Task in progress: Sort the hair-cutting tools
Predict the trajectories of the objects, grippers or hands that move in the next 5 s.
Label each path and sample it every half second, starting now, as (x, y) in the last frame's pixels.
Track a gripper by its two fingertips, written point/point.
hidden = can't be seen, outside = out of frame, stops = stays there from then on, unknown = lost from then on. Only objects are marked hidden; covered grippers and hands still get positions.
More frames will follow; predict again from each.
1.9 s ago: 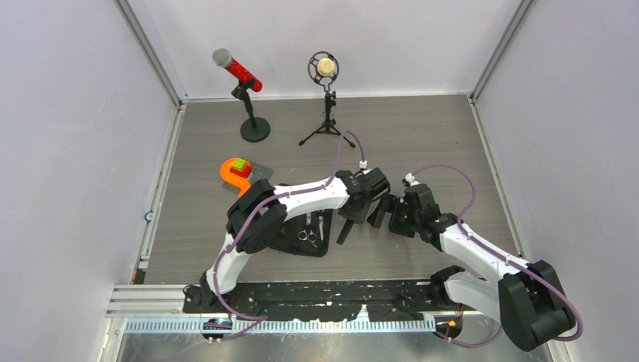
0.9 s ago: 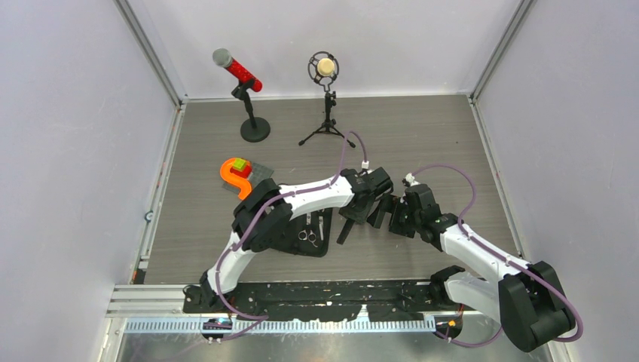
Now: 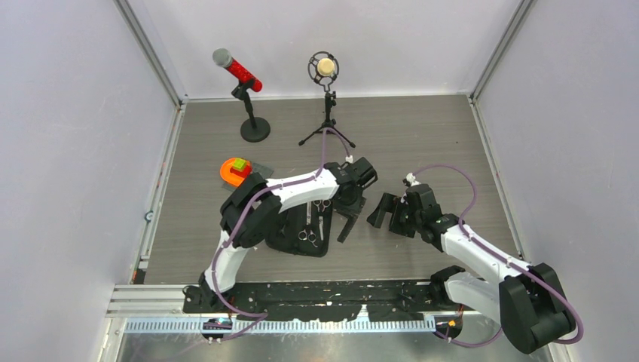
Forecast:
black comb: (351, 220) (351, 222) (351, 226) (352, 229) (352, 231) (352, 232) (351, 231) (345, 233) stops
robot's left gripper: (349, 217)/(350, 217) (347, 226)/(352, 226) (341, 225)/(346, 225) (347, 227)/(348, 227) (346, 228)/(347, 228) (345, 226)/(347, 226) (345, 225)/(346, 225) (346, 222)/(347, 222) (341, 219)/(346, 218) (354, 204)/(370, 209) (356, 212)/(367, 218)
robot's right gripper: (369, 222)/(390, 228) (364, 203)/(386, 208) (358, 218)/(374, 222) (347, 215)/(357, 221) (344, 214)/(351, 218) (354, 218)/(362, 220) (352, 226)/(360, 227) (342, 231)/(343, 231) (349, 218)/(357, 220) (385, 213)/(411, 220) (388, 219)/(415, 225)

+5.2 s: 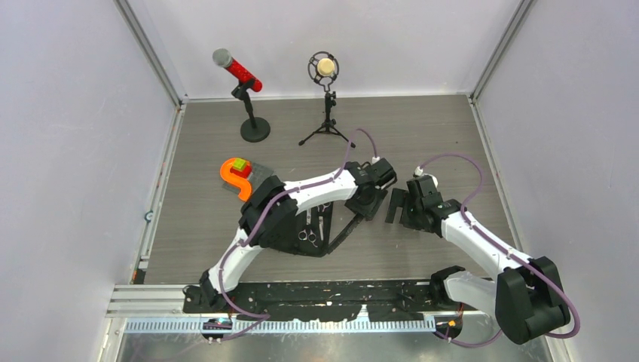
black comb: (345, 232) (343, 237) (341, 245) (340, 245) (340, 245) (343, 247) (348, 236) (352, 225) hidden hidden hidden
robot's left gripper: (358, 213)/(369, 219) (364, 219)/(365, 220) (352, 222)/(352, 222) (339, 219)/(355, 227) (335, 243)/(347, 253) (341, 246)/(341, 246) (346, 226)/(346, 226) (330, 212)/(346, 214) (237, 183)/(269, 181) (203, 193)/(238, 192) (203, 193)/(237, 191)
robot's right gripper: (388, 219)/(416, 226) (387, 220)/(414, 227) (385, 219)/(412, 226) (380, 220)/(406, 226) (379, 224)/(404, 230) (378, 223)/(403, 228) (376, 223)/(400, 229) (357, 224)/(383, 225) (333, 239)/(360, 237) (348, 247)/(366, 245) (356, 244)/(375, 243)

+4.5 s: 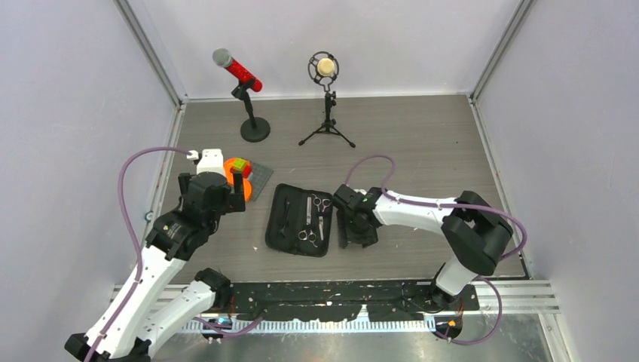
black comb: hidden hidden (356, 223) (358, 224) (385, 238) (393, 242) (384, 252) (378, 261) stops
robot's right gripper: (347, 247)/(364, 245) (357, 244)/(376, 243) (350, 241)/(366, 241) (359, 247)/(362, 247) (376, 256)/(379, 255) (395, 236)/(418, 240) (381, 241)/(391, 240) (360, 266)/(361, 265) (373, 274)/(393, 268) (377, 284)/(393, 281) (375, 281)/(390, 279)

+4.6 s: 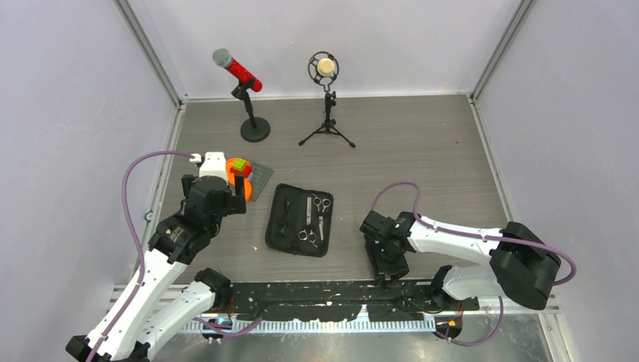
black comb: (378, 263) (378, 263) (378, 263) (371, 256) (323, 227) (303, 220) (301, 220) (299, 220) (299, 220) hidden hidden
black zip case with scissors: (300, 220) (300, 220) (300, 220) (300, 220) (300, 220) (300, 220) (300, 220) (300, 220) (302, 220) (308, 221) (313, 223)
robot's left gripper: (206, 193)/(238, 192) (206, 194)/(239, 193) (206, 194)/(239, 193) (206, 194)/(239, 193) (209, 193)/(241, 193) (210, 193)/(242, 193) (212, 193)/(244, 194) (234, 199)/(264, 197) (260, 209)/(285, 201) (280, 210)/(302, 205) (306, 214)/(324, 210)
robot's right gripper: (376, 283)/(392, 281) (375, 281)/(389, 280) (378, 282)/(386, 281) (371, 272)/(377, 271) (323, 243)/(329, 242) (298, 232)/(305, 232) (297, 231)/(314, 233) (317, 212)/(331, 215) (320, 213)/(333, 217) (318, 214)/(330, 218) (315, 208)/(330, 214)

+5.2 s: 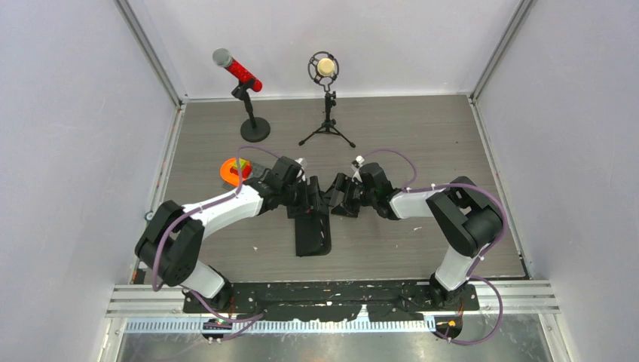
robot's left gripper: (311, 216)/(328, 211) (316, 215)/(332, 211) (316, 215)/(333, 210) (294, 213)/(308, 208) (302, 222)/(304, 221) (305, 226)/(307, 226) (303, 221)/(312, 220) (302, 221)/(314, 217) (308, 220)/(310, 219) (311, 215)/(313, 214) (311, 213)/(313, 213)
robot's right gripper: (318, 205)/(331, 212) (322, 204)/(334, 212) (325, 208)/(334, 212) (324, 208)/(333, 212) (325, 209)/(331, 211) (323, 208)/(331, 211) (328, 211)/(331, 213) (329, 212)/(331, 213) (329, 211)/(332, 213) (338, 219)/(350, 216) (332, 265)/(338, 252)

